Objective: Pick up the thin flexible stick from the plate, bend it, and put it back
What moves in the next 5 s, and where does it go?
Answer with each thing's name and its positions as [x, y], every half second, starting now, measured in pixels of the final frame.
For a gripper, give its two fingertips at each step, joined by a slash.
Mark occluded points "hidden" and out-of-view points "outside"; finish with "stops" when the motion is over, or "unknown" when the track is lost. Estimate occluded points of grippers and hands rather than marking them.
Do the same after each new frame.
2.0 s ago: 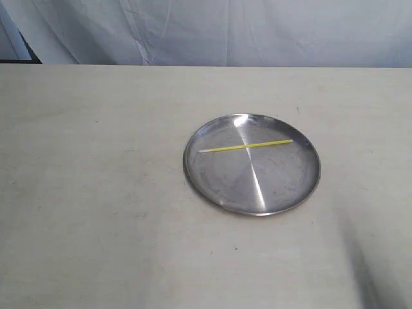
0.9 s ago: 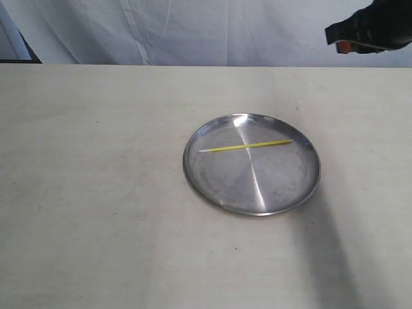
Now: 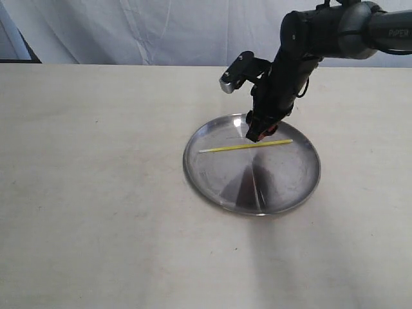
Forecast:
thin yellow glow stick: [246, 146] [246, 146] [246, 146] [246, 146] [246, 146] [246, 146] [250, 145] [247, 141] [243, 139] [239, 138] [235, 115]
robot's right gripper: [254, 140]/[266, 121] [245, 148]/[268, 140] [257, 132]/[268, 113] [260, 148]/[268, 128] [263, 155]/[272, 136] [265, 158]/[273, 141] [269, 156]/[270, 155] [264, 150]/[264, 149] [258, 151]/[259, 150] [255, 152]/[256, 150] [246, 122]/[247, 121]

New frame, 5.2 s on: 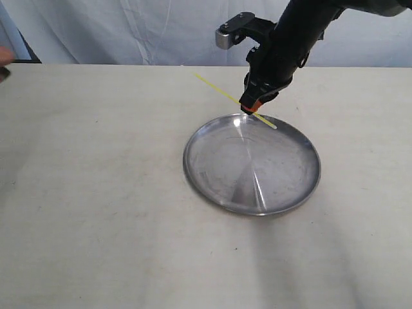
thin yellow glow stick: [233, 99] [215, 84] [187, 92] [164, 98] [160, 99] [158, 99] [157, 96] [154, 89] [156, 81] [169, 72] [172, 70]
robot's left gripper: [11, 67]/[16, 51] [122, 74]/[136, 37] [128, 76]/[144, 43] [127, 76]/[142, 48] [131, 64]/[132, 62] [131, 64]/[132, 62] [132, 61]/[133, 58] [130, 57]/[132, 55] [143, 56]/[145, 54] [169, 61]/[170, 60] [172, 62]/[173, 61]
robot's right gripper: [245, 111]/[246, 110] [234, 102]/[235, 100] [205, 114]/[206, 112] [186, 118]/[187, 117] [173, 115]/[174, 114] [168, 121]/[178, 109] [172, 129]/[184, 115] [175, 129]/[176, 128] [168, 131]/[169, 131] [167, 110]/[169, 110] [163, 104]/[165, 104]

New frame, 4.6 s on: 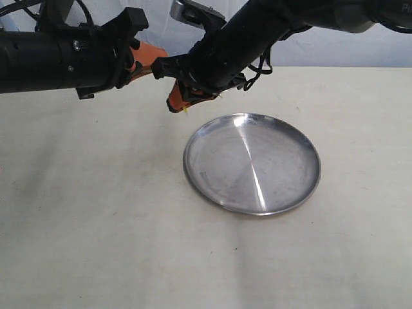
thin yellow glow stick: [171, 70] [172, 70] [173, 68] [175, 70] [176, 79] [170, 84] [165, 89] [160, 86] [159, 83] [154, 82] [152, 87]
robot's left gripper: [170, 61]/[172, 60] [172, 63]/[173, 62] [168, 59]/[169, 58] [180, 65]/[181, 64] [178, 84]/[179, 83] [172, 99]/[173, 99] [165, 103]/[167, 103] [174, 87]/[175, 87] [171, 83]/[172, 83] [168, 84]/[169, 84] [168, 104]/[169, 105]
robot's right gripper: [166, 107]/[168, 108] [164, 104]/[165, 104] [169, 104]/[170, 104] [172, 106]/[173, 106] [173, 112]/[174, 112] [173, 115]/[174, 114] [154, 91]/[155, 91] [147, 65]/[148, 65] [147, 63]/[148, 63] [139, 57]/[140, 58] [143, 73]/[144, 74]

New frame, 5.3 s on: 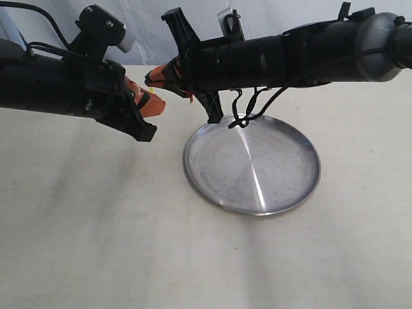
thin yellow glow stick: [151, 91] [146, 93] [145, 89] [148, 89] [152, 93] [192, 86] [234, 98] [242, 120] [241, 142] [243, 156] [246, 167]
robot's left gripper: [165, 106]/[166, 107] [152, 107]/[153, 108] [149, 101]/[149, 102] [152, 97]/[153, 98] [144, 117]/[149, 122] [136, 130]/[156, 156] [121, 120]/[144, 143] [122, 119]/[146, 141] [122, 119]/[146, 141] [122, 119]/[146, 141] [126, 116]/[144, 130]
robot's right gripper: [145, 79]/[146, 81] [144, 80]/[145, 82] [145, 79]/[145, 81] [146, 78]/[147, 79] [155, 82]/[156, 83] [193, 79]/[194, 80] [240, 99]/[241, 99] [251, 124]/[252, 124] [243, 136]/[261, 144] [252, 146]/[279, 152] [299, 124]/[316, 122]

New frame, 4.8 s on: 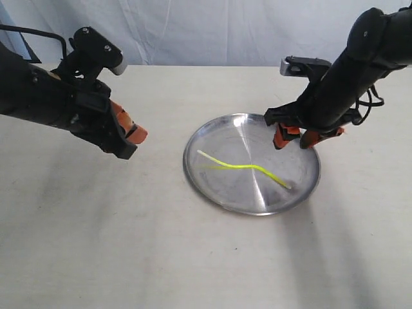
robot's left gripper: [122, 118]/[146, 140] [139, 107]/[139, 107] [109, 45]/[109, 45] [90, 97]/[91, 97] [89, 96]/[90, 96] [89, 96]/[90, 96] [88, 94]/[88, 94] [88, 93]/[88, 94] [78, 89]/[78, 89] outside outside
robot's right gripper: [274, 147]/[302, 147] [327, 84]/[327, 84] [388, 113]/[388, 113] outside outside outside outside outside stops

